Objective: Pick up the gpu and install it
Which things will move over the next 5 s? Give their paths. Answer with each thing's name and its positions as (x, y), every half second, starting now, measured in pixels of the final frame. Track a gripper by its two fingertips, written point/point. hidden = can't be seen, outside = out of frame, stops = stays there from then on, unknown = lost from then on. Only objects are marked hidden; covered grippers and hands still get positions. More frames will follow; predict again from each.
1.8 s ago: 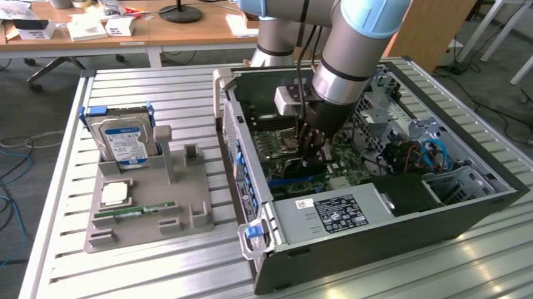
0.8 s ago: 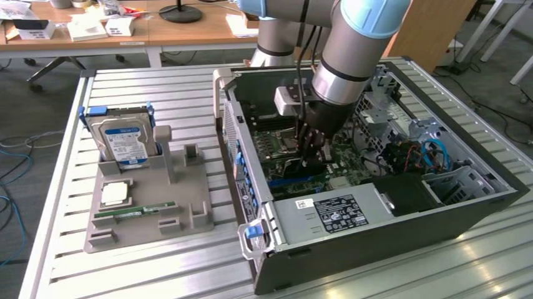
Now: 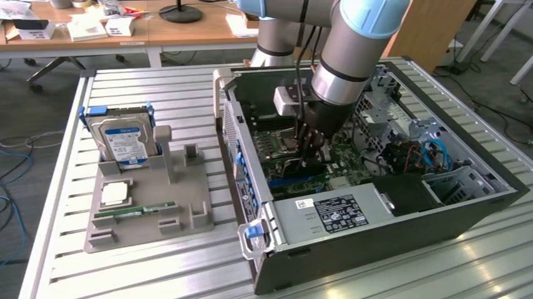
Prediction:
gripper: (298, 163)/(301, 169) (298, 163)/(300, 170) (298, 163)/(300, 170) (298, 163)/(300, 170) (298, 163)/(300, 170) (298, 163)/(300, 170) (297, 160)/(301, 172) (297, 160)/(302, 172) (298, 158)/(302, 170) (298, 155)/(303, 167) (300, 152)/(304, 164)

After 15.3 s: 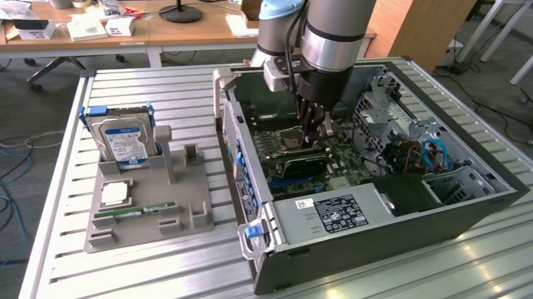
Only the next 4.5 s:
gripper: (305, 145)/(305, 146) (304, 147)/(305, 147) (302, 149)/(302, 149) (302, 149)/(302, 149) (300, 151)/(300, 151) (298, 152)/(298, 152) stops

